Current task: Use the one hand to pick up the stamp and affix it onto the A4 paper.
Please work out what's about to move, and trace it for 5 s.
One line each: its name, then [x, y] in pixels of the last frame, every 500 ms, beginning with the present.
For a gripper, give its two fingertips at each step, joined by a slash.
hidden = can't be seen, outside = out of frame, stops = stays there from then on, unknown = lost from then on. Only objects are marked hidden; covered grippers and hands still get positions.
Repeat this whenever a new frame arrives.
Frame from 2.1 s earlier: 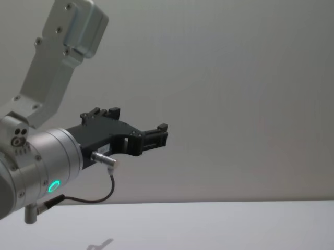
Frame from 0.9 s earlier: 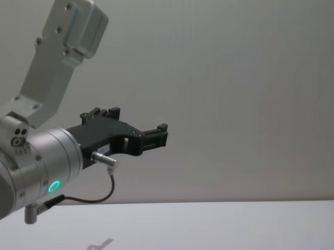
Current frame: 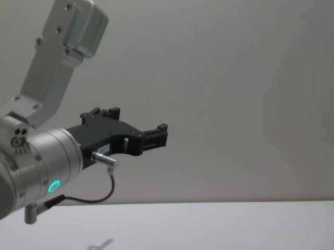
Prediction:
wooden stamp: hidden [330, 228] [279, 226] [243, 239] [234, 248] hidden hidden hidden [244, 244] [260, 223] [297, 222]
right gripper: outside [329, 223]/[333, 216] [277, 219]/[287, 211] [239, 234]/[251, 226] [231, 249]/[243, 245] outside outside outside [244, 243]/[256, 242] [255, 216]/[267, 209] [294, 216]/[303, 209]

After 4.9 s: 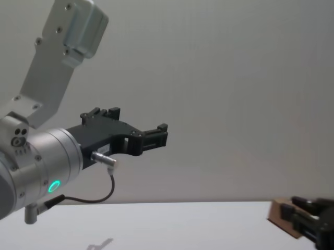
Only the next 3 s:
wooden stamp: [289, 218] [330, 238] hidden hidden hidden hidden hidden
right gripper: [284, 211]/[295, 204] [332, 236]/[333, 229] outside outside outside outside outside

